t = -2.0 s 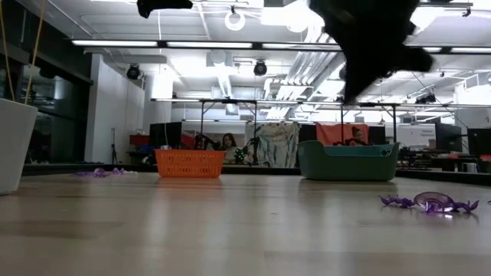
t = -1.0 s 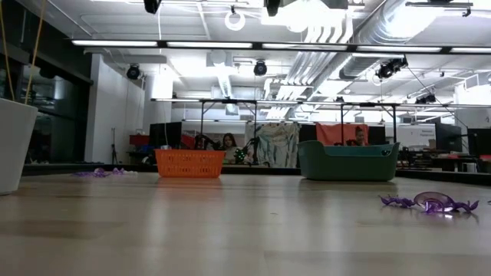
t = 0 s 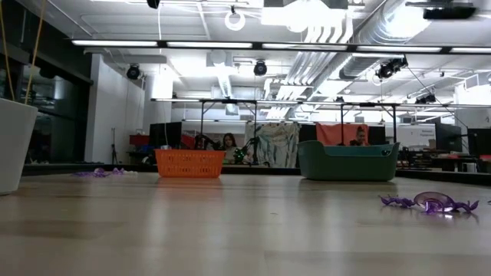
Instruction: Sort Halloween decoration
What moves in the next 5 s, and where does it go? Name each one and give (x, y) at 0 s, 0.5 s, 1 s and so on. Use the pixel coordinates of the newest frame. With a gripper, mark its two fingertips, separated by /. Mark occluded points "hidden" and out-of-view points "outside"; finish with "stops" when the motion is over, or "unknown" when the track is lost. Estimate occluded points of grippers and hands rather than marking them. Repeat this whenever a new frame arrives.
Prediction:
robot's right gripper: outside outside outside outside outside outside outside outside outside outside (307, 59)/(307, 59)

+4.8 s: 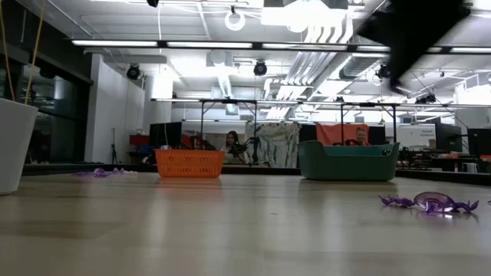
purple spider ring: (396, 90) hidden hidden (222, 21) (208, 100) (197, 149) hidden hidden hidden hidden hidden
robot's left gripper: outside outside outside outside outside (195, 16)/(200, 10) (185, 14)/(190, 8) (163, 72)/(170, 69) (133, 141)/(142, 141) (120, 156)/(129, 157) (118, 166)/(127, 166)
robot's right gripper: (390, 86)/(390, 86) (230, 7)/(230, 7) outside (224, 18)/(224, 18) (208, 116)/(208, 116) (197, 144)/(200, 146) (213, 116)/(227, 124) (274, 87)/(286, 95) (286, 100)/(301, 114) (271, 77)/(283, 92) (272, 79)/(284, 94)

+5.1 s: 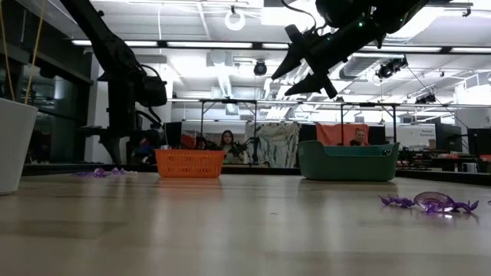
purple spider ring: (120, 172) (120, 172) (120, 172) (120, 172) (120, 172) (120, 171) (137, 145) (177, 84) (193, 70) (189, 108) (183, 147)
robot's left gripper: (119, 166)/(128, 166) (121, 165)/(126, 166) (123, 166)/(128, 167) (122, 168)/(127, 168) (120, 171)/(125, 171) (122, 171)/(123, 171) (129, 150)/(129, 150) (177, 84)/(177, 84) (198, 63)/(198, 63) (197, 104)/(197, 104) (190, 147)/(192, 146)

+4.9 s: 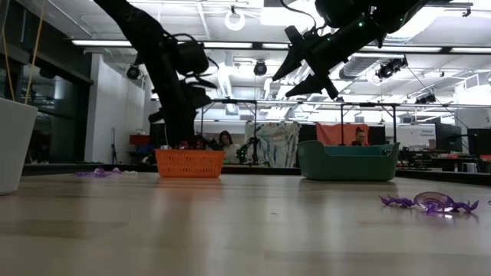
small white decoration: (133, 173) (133, 173) (133, 173) (133, 173) (132, 173) (130, 173) (131, 168) (159, 107) (195, 26) (233, 9) (311, 16)
robot's left gripper: (191, 145)/(191, 145) (175, 114)/(183, 113) (116, 144)/(130, 144) (127, 159)/(140, 156) (125, 174)/(139, 171) (127, 175)/(130, 175) (127, 169)/(127, 169) (153, 124)/(153, 124) (201, 11)/(201, 11) (202, 15)/(202, 14) (244, 37)/(244, 36)
robot's right gripper: (273, 80)/(285, 95) (273, 80)/(285, 95) (273, 80)/(285, 95) (273, 81)/(285, 95) (273, 81)/(285, 95) (273, 81)/(285, 95) (273, 81)/(285, 95) (273, 81)/(285, 95) (262, 54)/(270, 71) (259, 38)/(264, 56) (259, 15)/(263, 36)

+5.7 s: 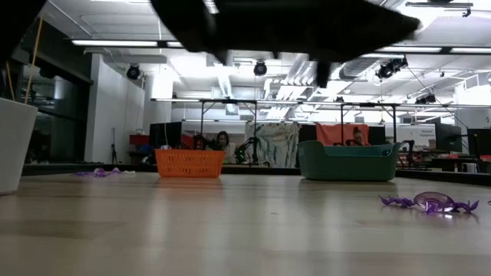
robot's left gripper: (420, 28)/(421, 27) outside outside (349, 92)/(355, 85) (234, 48)/(233, 36) outside outside (202, 6)/outside (201, 16)/(201, 4) (169, 80)/(177, 76) (127, 145)/(130, 146)
robot's right gripper: outside outside outside outside outside (270, 20)/(277, 39) (290, 46)/(291, 59) (280, 40)/(284, 62) (270, 31)/(273, 50) (269, 39)/(276, 55) (269, 38)/(277, 56)

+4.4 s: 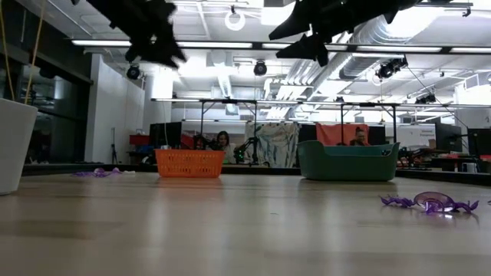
robot's left gripper: (179, 67)/(186, 62) (126, 139)/(132, 140) (130, 161)/(127, 162) (135, 167)/(132, 168) (137, 154)/(136, 155) (131, 169)/(129, 172) (132, 173)/(130, 176) (125, 175)/(123, 176) (119, 176)/(119, 176) (118, 173)/(118, 173) (137, 154)/(139, 154)

